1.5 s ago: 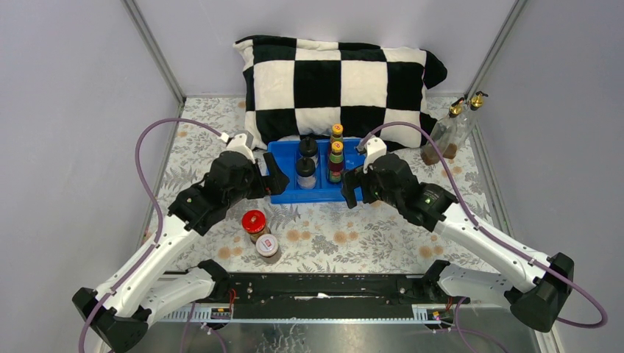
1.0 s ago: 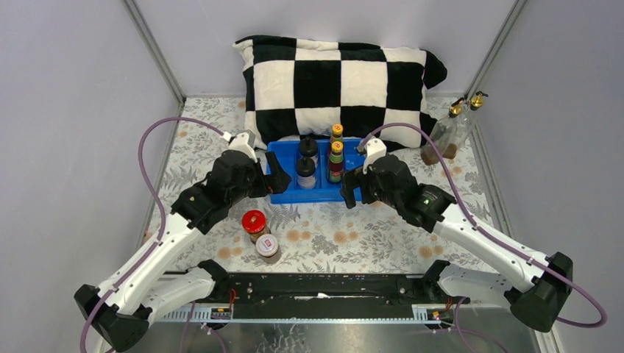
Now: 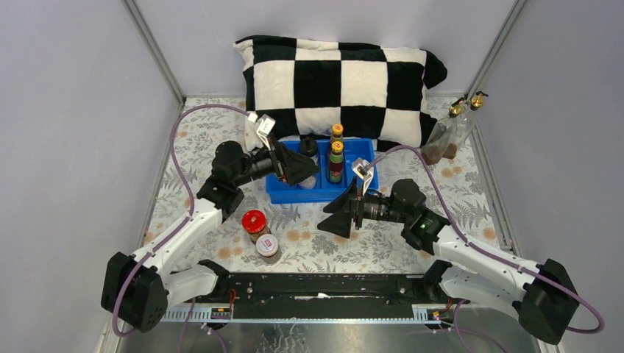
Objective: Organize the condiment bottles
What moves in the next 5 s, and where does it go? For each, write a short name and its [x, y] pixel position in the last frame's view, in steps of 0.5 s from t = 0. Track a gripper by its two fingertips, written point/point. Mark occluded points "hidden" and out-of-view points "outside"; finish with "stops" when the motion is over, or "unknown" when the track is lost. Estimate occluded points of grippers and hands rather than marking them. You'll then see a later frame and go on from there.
left gripper: [320, 168]/[296, 184] [319, 160]/[295, 175] [318, 151]/[293, 166] [307, 150]/[287, 164] [284, 165]/[276, 179] [275, 185]/[266, 200] [270, 193]/[257, 207] [266, 198]/[250, 212] [264, 199]/[247, 214] stops
right gripper: [345, 237]/[318, 226] [346, 236]/[319, 225] [346, 235]/[319, 223] [332, 249]/[310, 231] [305, 273]/[289, 246] [293, 270]/[279, 245] [269, 260]/[279, 239] [252, 253]/[277, 236] [251, 254]/[278, 233] [257, 251]/[281, 230] [271, 248]/[296, 228]

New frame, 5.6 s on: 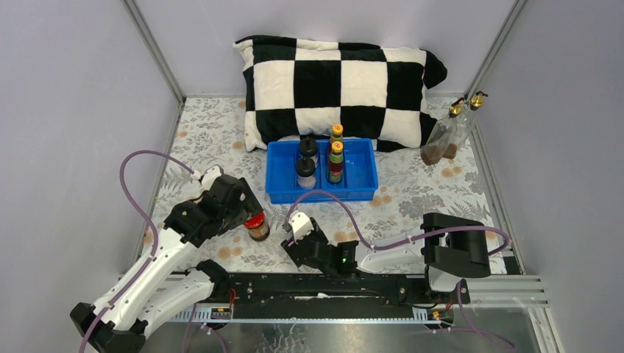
red-lidded sauce jar: [255, 224] [255, 224] [256, 224] [257, 224] [259, 222] [262, 218] [265, 215] [269, 213] [272, 212] [275, 210] [279, 208]
left gripper: [263, 211]/[245, 222] [266, 212]/[246, 223] [270, 214]/[247, 224] [271, 214]/[247, 224] [272, 213]/[249, 222] [275, 210]/[252, 218] [278, 206]/[255, 215] [282, 205]/[259, 213] [285, 203]/[262, 212] [289, 202]/[265, 210] [293, 201]/[270, 208]
right gripper: [284, 246]/[308, 227] [285, 245]/[310, 227] [287, 244]/[312, 227] [289, 243]/[314, 226] [291, 242]/[315, 226] [291, 242]/[315, 226] [291, 242]/[315, 226] [291, 242]/[315, 226] [293, 242]/[318, 227] [298, 242]/[323, 227] [302, 242]/[327, 227]

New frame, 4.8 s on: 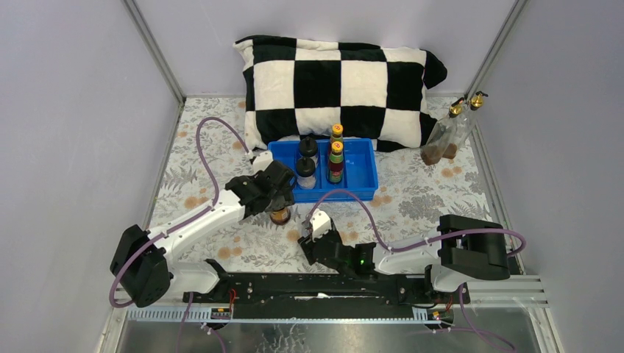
red-lidded sauce jar: [278, 209] [283, 208] [286, 208] [288, 210] [286, 212] [286, 213] [287, 211] [287, 210] [287, 210] [287, 205] [291, 189]
left gripper: [292, 201]/[268, 209] [296, 201]/[273, 208] [300, 201]/[276, 208] [300, 203]/[276, 210] [298, 205]/[275, 212] [297, 205]/[274, 213] [298, 203]/[275, 211] [298, 202]/[274, 210] [297, 202]/[274, 209] [297, 197]/[275, 204] [303, 181]/[280, 188]
right gripper: [300, 242]/[326, 227] [304, 242]/[329, 227] [306, 242]/[331, 227] [306, 242]/[331, 227] [306, 242]/[331, 227] [306, 242]/[331, 227] [309, 242]/[335, 227] [309, 241]/[335, 227] [305, 243]/[337, 223] [307, 243]/[343, 217] [320, 244]/[344, 222]

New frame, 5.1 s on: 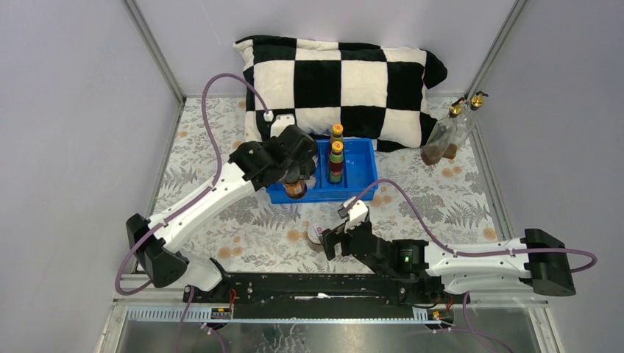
red-lidded sauce jar: [293, 183] [289, 170] [284, 157] stops
left gripper: [306, 175]/[282, 181] [301, 160]/[277, 166] [296, 146]/[273, 151] [294, 137]/[271, 141] [296, 139]/[272, 142] [296, 141]/[273, 145] [297, 141]/[272, 146] [297, 136]/[268, 143] [291, 140]/[266, 150] [278, 151]/[265, 165] [273, 165]/[263, 180]
right gripper: [325, 246]/[344, 224] [329, 246]/[349, 225] [334, 246]/[353, 227] [337, 246]/[356, 227] [338, 246]/[357, 227] [339, 246]/[357, 228] [339, 247]/[358, 228] [339, 247]/[358, 229] [335, 247]/[357, 226] [328, 244]/[355, 220] [307, 235]/[345, 208]

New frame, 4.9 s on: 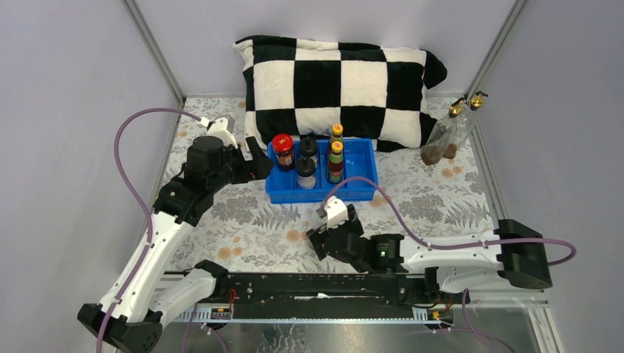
white-lidded jar: [318, 236] hidden hidden hidden hidden hidden hidden hidden hidden hidden [292, 174]
left gripper: [273, 164]/[263, 179] [272, 169]/[262, 185] [272, 173]/[262, 188] [271, 174]/[262, 189] [270, 174]/[261, 190] [269, 174]/[259, 191] [267, 175]/[257, 192] [261, 175]/[254, 190] [259, 180]/[252, 194] stops
right gripper: [308, 236]/[346, 209] [297, 230]/[337, 206] [299, 226]/[335, 208] [304, 226]/[334, 213] [304, 227]/[332, 216] [303, 227]/[331, 216] [303, 228]/[331, 216] [297, 223]/[324, 211] [284, 207]/[312, 196] [283, 192]/[308, 182] [282, 176]/[305, 167]

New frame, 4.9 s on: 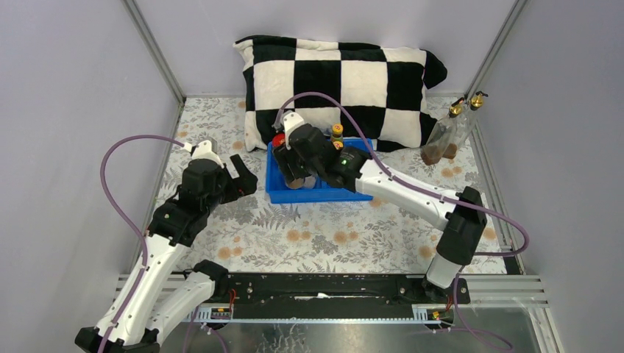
white-lidded jar: [293, 176] [285, 163] [283, 169] [282, 175] stops
right gripper: [283, 178]/[306, 169] [275, 165]/[297, 156] [273, 171]/[295, 163] [272, 176]/[294, 169] [272, 176]/[294, 169] [272, 177]/[295, 170] [274, 180]/[296, 172] [278, 183]/[300, 174] [295, 189]/[314, 182] [320, 195]/[338, 189] [348, 202]/[367, 200]

